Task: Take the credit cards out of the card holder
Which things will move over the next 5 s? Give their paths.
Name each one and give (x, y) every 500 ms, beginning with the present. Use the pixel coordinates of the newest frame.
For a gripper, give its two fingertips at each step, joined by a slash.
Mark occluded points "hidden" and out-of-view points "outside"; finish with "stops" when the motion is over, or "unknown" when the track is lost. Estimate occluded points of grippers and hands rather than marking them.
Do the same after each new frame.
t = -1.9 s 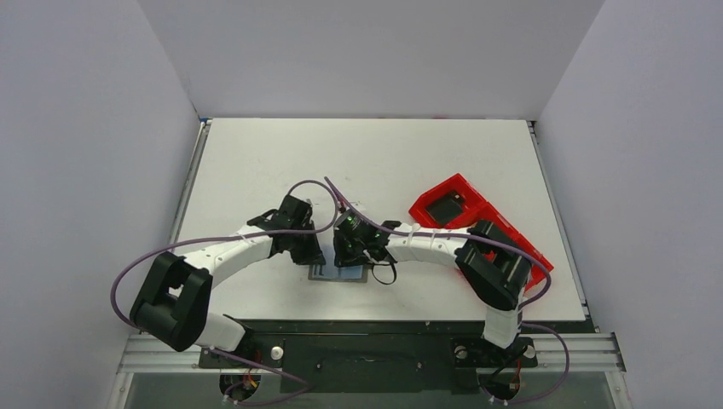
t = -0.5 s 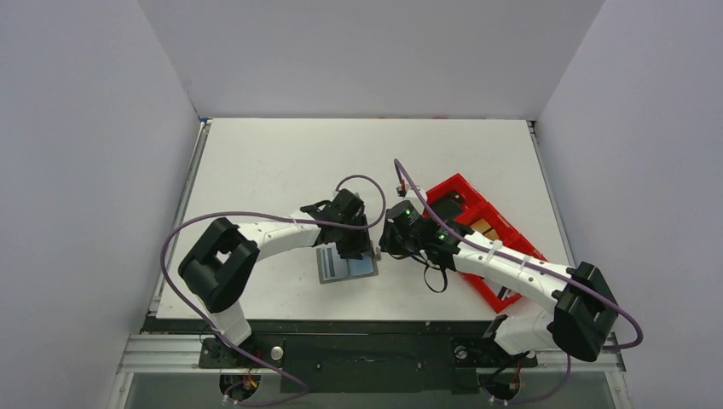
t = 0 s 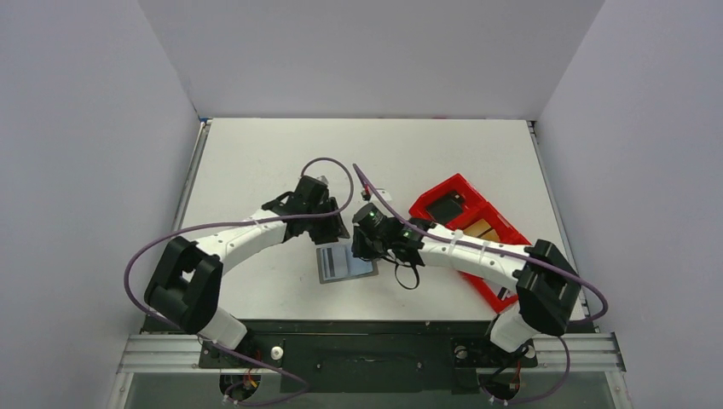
silver card with black stripe: (333, 263) (333, 263) (333, 263) (334, 263) (335, 262) (336, 262) (339, 262) (341, 261) (341, 261) (350, 258) (361, 255)
left gripper: (336, 242)/(349, 236) (329, 251)/(339, 247) (323, 261)/(329, 259) stops

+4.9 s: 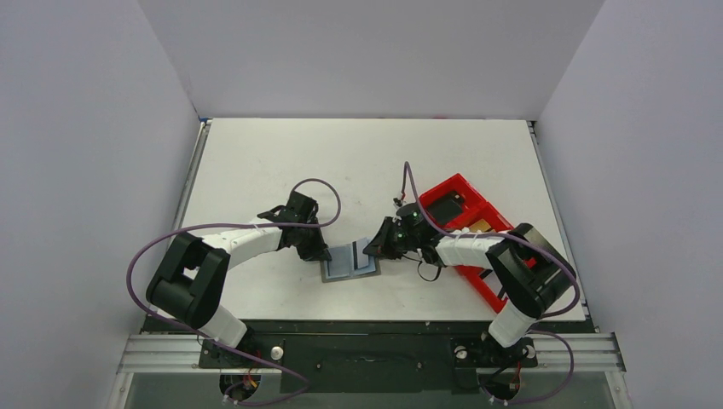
silver card with black stripe: (360, 255) (367, 253) (389, 241) (451, 253) (487, 273) (505, 282) (505, 282) (505, 282) hidden hidden (505, 282)
left gripper: (324, 261)/(330, 258) (323, 254)/(330, 252) (328, 235)/(341, 231) (332, 237)/(346, 233) (333, 237)/(346, 233) (333, 237)/(347, 233) (333, 237)/(347, 233) (325, 240)/(338, 236) (307, 245)/(321, 240) (298, 247)/(312, 241) (297, 248)/(311, 241)
right gripper: (364, 251)/(368, 253) (369, 249)/(374, 252) (391, 237)/(395, 241) (449, 248)/(454, 253) (479, 263)/(485, 266) (492, 268)/(500, 272) (491, 265)/(501, 269) (433, 237)/(442, 243) (362, 243)/(371, 249) (332, 254)/(341, 259) (324, 260)/(333, 265)

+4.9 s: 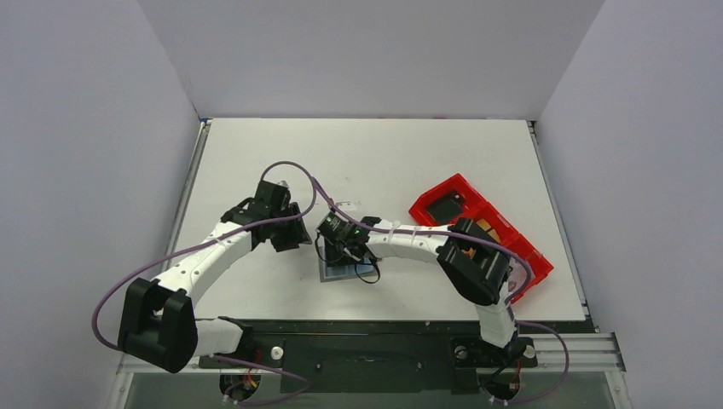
left gripper: (297, 247)/(311, 241) (299, 253)/(313, 247) (310, 260)/(322, 254) (317, 263)/(329, 259) (320, 263)/(330, 260) (324, 262)/(331, 259) (331, 258)/(339, 255) (339, 253)/(348, 250) (347, 252)/(360, 247) (347, 247)/(363, 240) (337, 246)/(350, 241)
right gripper: (323, 260)/(332, 264) (329, 261)/(337, 266) (337, 261)/(343, 264) (337, 261)/(343, 263) (336, 261)/(343, 264) (339, 260)/(346, 263) (350, 257)/(356, 261) (361, 253)/(367, 258) (368, 255)/(374, 260) (369, 256)/(375, 261) (358, 259)/(365, 263)

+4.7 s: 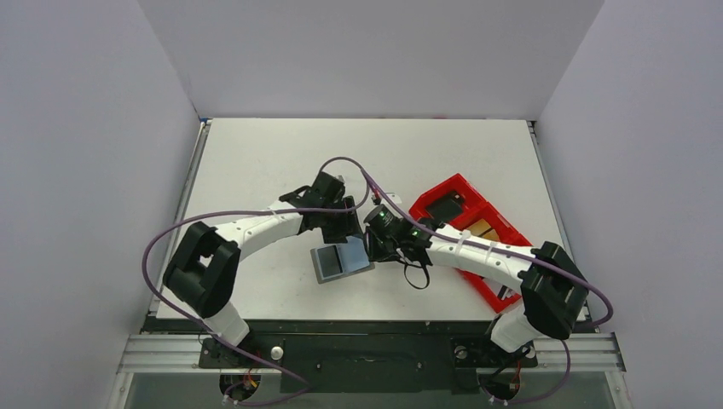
left gripper: (346, 242)/(361, 236) (329, 250)/(340, 246) (315, 257)/(322, 255) (315, 259)/(321, 256) (316, 258)/(323, 255) stops
right gripper: (367, 256)/(374, 261) (350, 261)/(358, 264) (336, 264)/(345, 266) (335, 263)/(344, 266) (334, 261)/(343, 264) (337, 259)/(346, 263) (343, 256)/(352, 262) stops

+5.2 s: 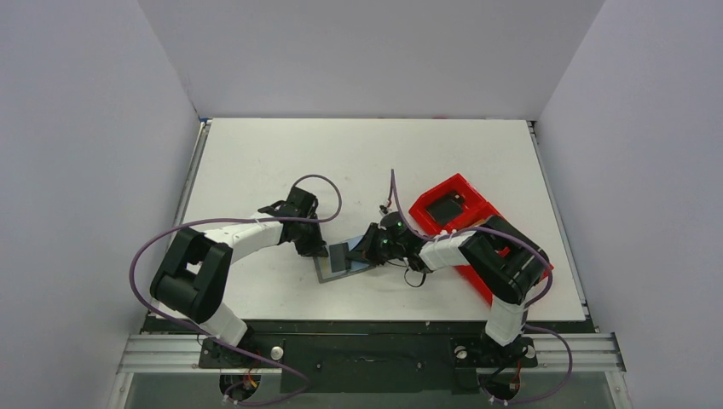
black credit card: (339, 258) (349, 255) (360, 251) (364, 247) (405, 227) (444, 208) (443, 207) hidden hidden hidden hidden
left gripper: (320, 256)/(328, 254) (319, 257)/(327, 254) (319, 255)/(327, 253) (322, 243)/(334, 239) (321, 242)/(334, 239) (320, 242)/(333, 238) (319, 241)/(333, 237) (318, 242)/(331, 238) (316, 243)/(329, 238) (311, 245)/(324, 240) (302, 249)/(316, 243)
right gripper: (347, 255)/(351, 259) (356, 252)/(360, 256) (366, 248)/(371, 251) (370, 243)/(375, 247) (410, 225)/(415, 229) (450, 207)/(454, 211) (445, 202)/(452, 209) (429, 203)/(437, 211) (413, 205)/(422, 212) (389, 216)/(398, 223) (358, 236)/(367, 242)

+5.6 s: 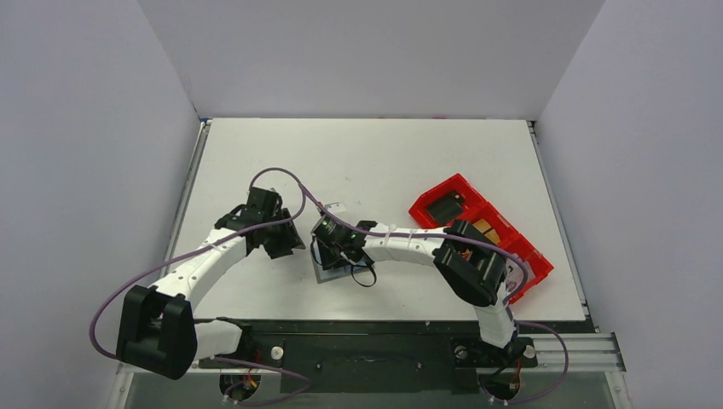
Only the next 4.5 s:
left gripper: (291, 254)/(305, 247) (296, 256)/(309, 250) (305, 261)/(319, 256) (312, 264)/(325, 260) (316, 263)/(325, 261) (320, 259)/(327, 258) (336, 260)/(345, 258) (344, 257)/(357, 253) (344, 252)/(360, 247) (321, 249)/(337, 243)
right gripper: (319, 262)/(328, 268) (326, 263)/(334, 268) (331, 263)/(338, 266) (333, 262)/(340, 266) (334, 261)/(340, 264) (335, 254)/(341, 257) (357, 246)/(362, 251) (365, 247)/(372, 252) (363, 250)/(370, 255) (340, 253)/(348, 258)

